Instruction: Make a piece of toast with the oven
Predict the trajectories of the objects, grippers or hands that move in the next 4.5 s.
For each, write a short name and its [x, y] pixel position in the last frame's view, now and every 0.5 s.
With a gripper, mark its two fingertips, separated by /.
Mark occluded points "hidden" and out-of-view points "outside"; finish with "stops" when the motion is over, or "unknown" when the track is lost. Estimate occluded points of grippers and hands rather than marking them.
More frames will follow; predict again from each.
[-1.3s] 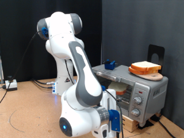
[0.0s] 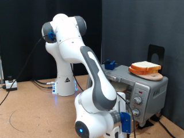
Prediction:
gripper: [128, 121]/[128, 104] [132, 120]/[132, 103] [133, 120]/[133, 104] [135, 118]/[135, 106] [135, 114]/[135, 112] [135, 114]/[134, 112] [135, 114]/[134, 112] [135, 114]/[134, 112] [136, 113]/[135, 111] [136, 114]/[132, 101]

